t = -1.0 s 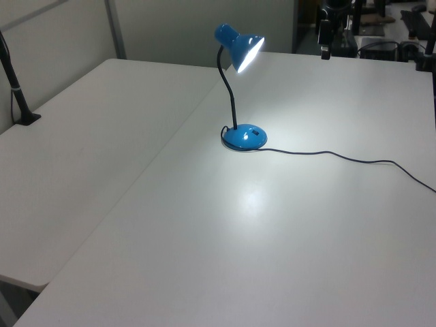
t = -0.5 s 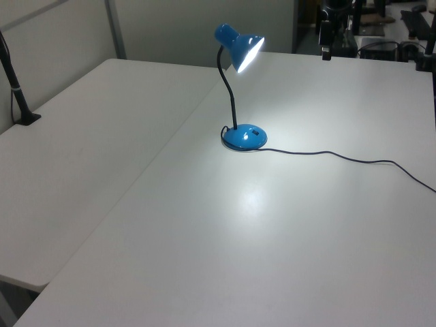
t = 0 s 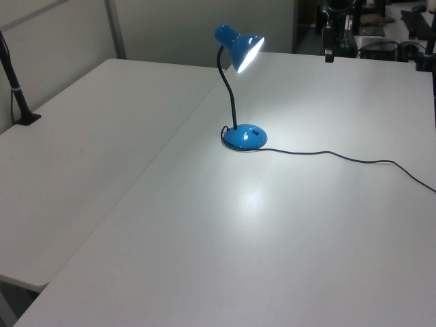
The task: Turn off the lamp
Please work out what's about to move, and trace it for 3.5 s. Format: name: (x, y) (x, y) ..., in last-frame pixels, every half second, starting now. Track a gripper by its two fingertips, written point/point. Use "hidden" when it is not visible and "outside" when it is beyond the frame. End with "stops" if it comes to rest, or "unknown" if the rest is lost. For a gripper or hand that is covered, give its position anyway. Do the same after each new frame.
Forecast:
gripper: (335, 54)/(329, 62) (324, 71)/(324, 71) (291, 103)/(291, 104) (273, 121)/(272, 121) (261, 128)/(261, 128) (258, 134)/(258, 134) (263, 127)/(263, 127) (316, 84)/(312, 92)

